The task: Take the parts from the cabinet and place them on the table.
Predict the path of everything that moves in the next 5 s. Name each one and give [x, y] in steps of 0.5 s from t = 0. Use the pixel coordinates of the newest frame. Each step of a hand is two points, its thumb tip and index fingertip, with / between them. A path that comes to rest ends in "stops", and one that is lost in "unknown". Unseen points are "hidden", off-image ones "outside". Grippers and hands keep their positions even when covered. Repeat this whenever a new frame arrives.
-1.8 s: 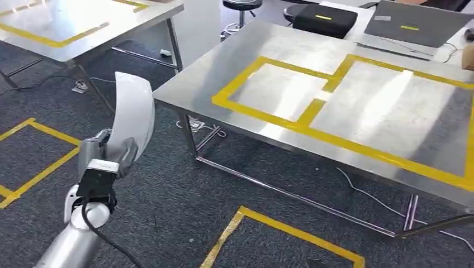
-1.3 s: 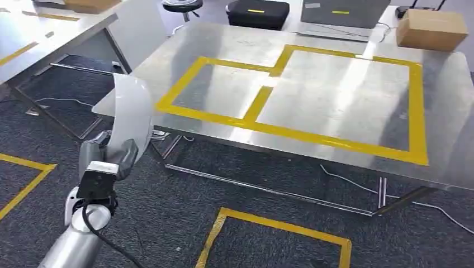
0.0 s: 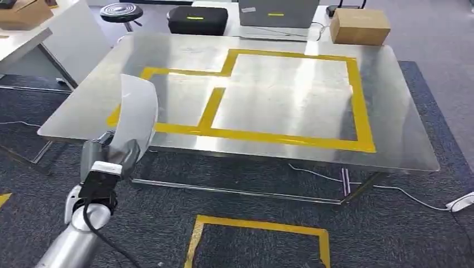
white curved plastic panel: [136, 121] [135, 123] [133, 124] [131, 124] [128, 123] [132, 125] [140, 129] [146, 135] [161, 139] [171, 142] [172, 142]
left robot hand: [133, 142]/[113, 133] [132, 143]/[112, 134] [130, 144]/[111, 136] [129, 145]/[110, 136] [127, 144]/[108, 135] [131, 142]/[115, 135] [143, 142]/[131, 134] [156, 145]/[149, 135] [159, 149]/[148, 128] [148, 156]/[125, 121] [138, 158]/[107, 123]

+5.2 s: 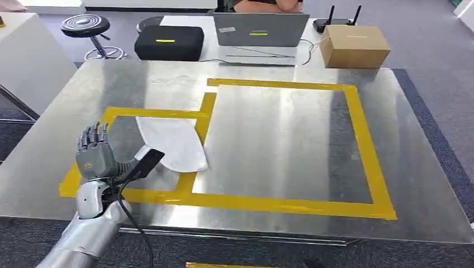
white curved plastic panel: [173, 142] [171, 144] [174, 141] [162, 130] [185, 111] [218, 96] [260, 81] [296, 70] [359, 71] [407, 76] [459, 89]
left robot hand: [138, 158]/[104, 124] [129, 162]/[103, 124] [92, 162]/[58, 138] [76, 169]/[40, 145] [91, 167]/[53, 143] [103, 163]/[70, 136] [107, 164]/[74, 138] [73, 176]/[39, 156] [70, 173]/[40, 154] [71, 174]/[43, 154] [76, 173]/[53, 156]

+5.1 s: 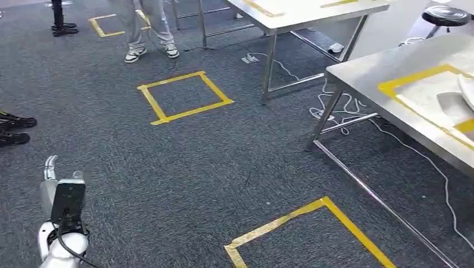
left robot hand: [78, 172]/[56, 156] [80, 174]/[59, 157] [83, 176]/[62, 158] [80, 180]/[58, 159] [77, 178]/[53, 155] [71, 180]/[44, 158] [86, 219]/[77, 204] [99, 255]/[92, 241] [101, 258]/[94, 246] [107, 258]/[100, 246] [108, 258]/[101, 246]

